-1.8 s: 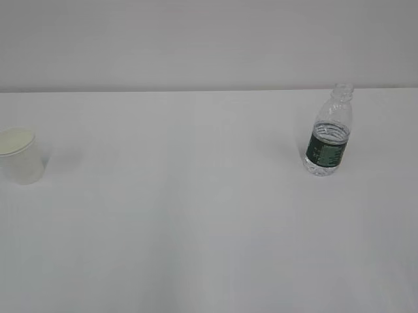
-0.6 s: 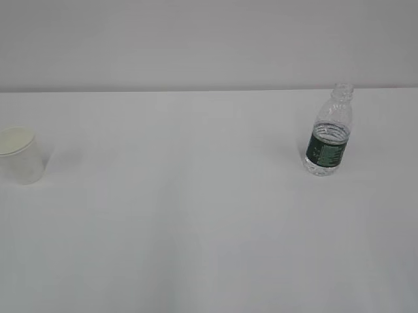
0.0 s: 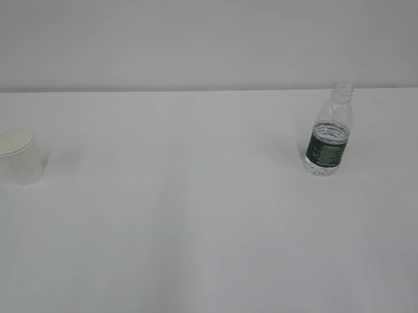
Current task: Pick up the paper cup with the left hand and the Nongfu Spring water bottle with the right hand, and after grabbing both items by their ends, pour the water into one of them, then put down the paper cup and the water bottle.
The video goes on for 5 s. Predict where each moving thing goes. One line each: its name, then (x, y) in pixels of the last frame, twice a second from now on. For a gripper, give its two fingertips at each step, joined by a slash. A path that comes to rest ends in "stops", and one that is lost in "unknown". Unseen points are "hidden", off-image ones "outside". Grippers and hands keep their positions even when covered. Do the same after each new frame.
robot's left gripper: outside outside outside outside outside outside outside outside outside/(14, 134) (1, 130)/(26, 127) outside/(21, 174)
robot's right gripper: outside outside outside outside outside outside (409, 124)/outside (404, 178)/outside (377, 165)/(416, 159) (357, 158)/(393, 154) (345, 174)/(379, 169)

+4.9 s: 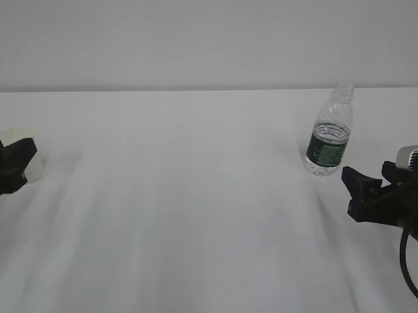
robot's left gripper: (5, 147)/(30, 145) outside/(13, 201) outside/(23, 215) outside/(23, 212) stops
robot's right gripper: (345, 174)/(379, 169) (345, 174)/(379, 169) (332, 183)/(365, 178) (312, 171)/(349, 165) (315, 158)/(352, 156) (310, 153)/(345, 152) (305, 150)/(338, 151) (304, 146)/(336, 148) (306, 140)/(337, 142) (307, 139)/(336, 142) (311, 140)/(333, 142)

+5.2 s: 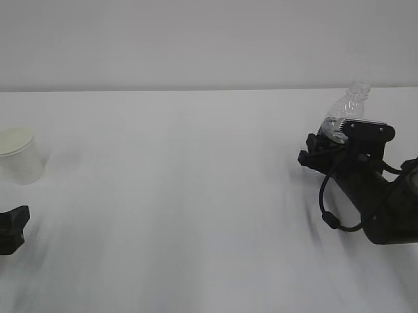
robot's left gripper: outside/(23, 212) outside/(23, 212) outside/(23, 212) outside/(28, 193) outside/(36, 198) outside/(33, 199) outside/(37, 192) outside/(29, 182) (6, 187)/(41, 181) (9, 176)/(44, 171) outside/(34, 163)
robot's right gripper: (311, 140)/(333, 142) (307, 143)/(330, 141) (309, 148)/(332, 144) (313, 146)/(338, 141) (312, 145)/(336, 139) (312, 146)/(336, 140) (312, 147)/(336, 141) stops

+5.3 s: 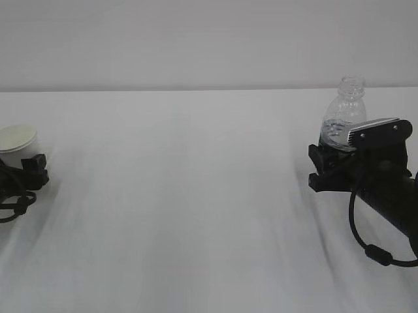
white paper cup: (21, 153) (24, 149) (27, 148) (29, 147) (33, 146) (44, 147) (60, 149) (93, 161) (127, 168) (175, 183) (207, 180)
robot's left gripper: (7, 160)/(40, 157) (13, 154)/(45, 152) (16, 151)/(49, 149) (23, 147)/(52, 146) (29, 147)/(55, 147) (43, 146)/(67, 149) (59, 147)/(80, 152) (95, 158)/(110, 167) (134, 166)/(146, 178) (185, 189)/(195, 206) (220, 168)/(230, 185)

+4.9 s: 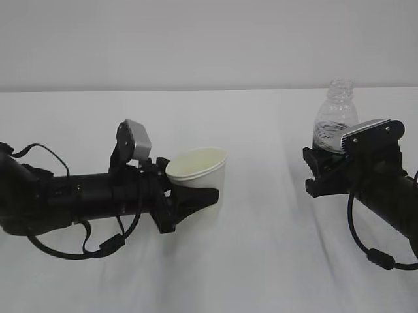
white paper cup: (199, 181) (235, 178) (240, 185) (254, 196) (257, 195) (259, 186) (265, 178) (276, 191) (278, 190) (284, 180) (293, 176)
clear water bottle with green label: (334, 136) (339, 133) (365, 143) (395, 138) (400, 128) (394, 127) (396, 113) (391, 112) (390, 115) (384, 119) (381, 120)
robot's left gripper: (207, 177)/(217, 194) (242, 175)/(252, 194) (247, 182)/(256, 202) (262, 194)/(271, 216) (262, 194)/(272, 216) (264, 182)/(275, 203) (269, 176)/(281, 196) (278, 186)/(288, 209) (281, 185)/(290, 208) (286, 177)/(296, 200) (297, 173)/(307, 198)
robot's right gripper: (307, 152)/(330, 144) (311, 149)/(336, 139) (336, 163)/(363, 153) (362, 155)/(392, 147) (362, 147)/(392, 139) (363, 152)/(393, 141) (369, 138)/(399, 123) (370, 139)/(398, 121) (371, 140)/(398, 120) (373, 142)/(397, 118) (374, 143)/(395, 117)

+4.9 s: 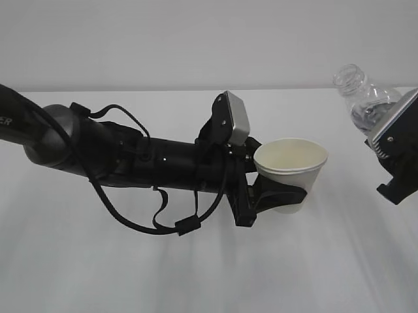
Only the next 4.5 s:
white paper cup: (290, 173) (301, 184) (300, 183) (302, 179) stops
robot's left gripper: (294, 170)/(304, 194) (305, 180)/(315, 206) (301, 177)/(312, 202) stops
robot's right gripper: (373, 143)/(396, 117) (376, 139)/(396, 112) (377, 140)/(394, 111) (378, 140)/(393, 111) (380, 137)/(393, 106) (386, 133)/(399, 102) (388, 133)/(399, 102) (392, 132)/(400, 101) (394, 129)/(401, 98) (395, 128)/(401, 97)

